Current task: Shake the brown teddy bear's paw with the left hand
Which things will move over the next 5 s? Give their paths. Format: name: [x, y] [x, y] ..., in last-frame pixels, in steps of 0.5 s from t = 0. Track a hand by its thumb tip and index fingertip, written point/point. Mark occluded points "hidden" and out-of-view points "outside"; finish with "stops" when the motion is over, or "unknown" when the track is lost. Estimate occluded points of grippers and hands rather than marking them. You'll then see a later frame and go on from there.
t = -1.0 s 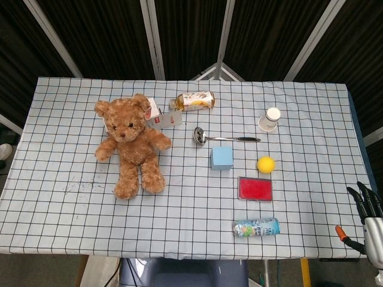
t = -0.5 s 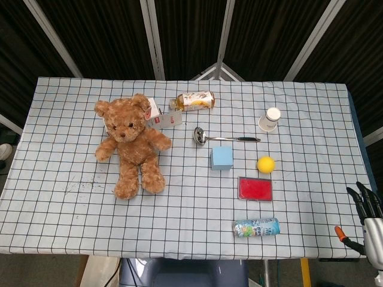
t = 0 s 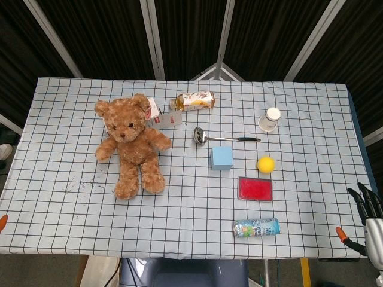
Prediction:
left hand: [7, 216]/[0, 185] [42, 190]/[26, 157] [71, 169]/[60, 137] [90, 169]/[86, 139] [104, 166]/[101, 139] [112, 164]/[110, 142] [112, 160]/[112, 144] [109, 156]/[110, 141] [109, 153]/[109, 139] [101, 156]/[102, 142] [106, 155]/[107, 139]

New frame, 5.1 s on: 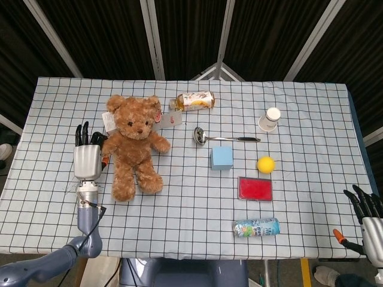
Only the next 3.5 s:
brown teddy bear: [135, 145] [125, 147] [131, 145] [123, 148] [127, 148] stops
left hand: [107, 154]/[108, 139] [98, 157]/[98, 142] [104, 154]/[104, 138] [96, 157]/[96, 143] [99, 158]/[99, 137] [90, 162]/[88, 132] [54, 176]/[46, 148] [2, 193]/[0, 164]

